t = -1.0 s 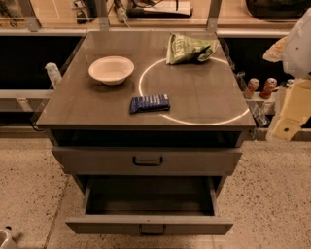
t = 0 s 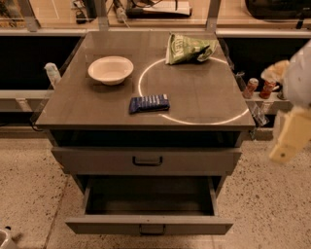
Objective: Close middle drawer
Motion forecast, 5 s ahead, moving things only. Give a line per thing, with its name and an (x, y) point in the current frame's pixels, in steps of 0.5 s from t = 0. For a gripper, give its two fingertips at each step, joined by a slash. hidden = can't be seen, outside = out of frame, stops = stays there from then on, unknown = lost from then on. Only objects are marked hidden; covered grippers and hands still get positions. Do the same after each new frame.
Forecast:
gray drawer with black handle: (150, 206) (150, 206) (150, 206) (150, 206) (150, 206) (150, 206) (150, 206) (150, 206) (150, 206) (150, 204) (151, 198)
robot gripper: (262, 76)/(272, 160) (254, 127)/(256, 205) (248, 167)/(236, 233) (241, 182)/(235, 221) (233, 196)/(233, 208) (235, 209)/(233, 216) (231, 219)/(230, 225) (228, 223)/(227, 228) (224, 227)/(224, 231) (221, 227)/(220, 231) (216, 219)/(215, 223)

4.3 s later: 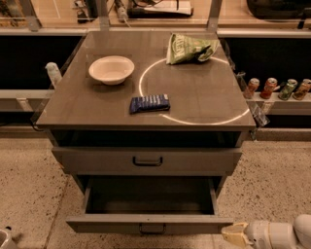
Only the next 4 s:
gray drawer with black handle: (150, 205) (150, 200) (151, 195) (151, 190) (151, 186) stops
robot gripper: (223, 230)/(222, 233) (217, 222)/(217, 226) (212, 214)/(212, 218) (208, 207)/(208, 211) (202, 198)/(202, 202) (206, 203)/(206, 208) (220, 221)/(220, 226) (221, 225)/(221, 229) (221, 225)/(221, 229)

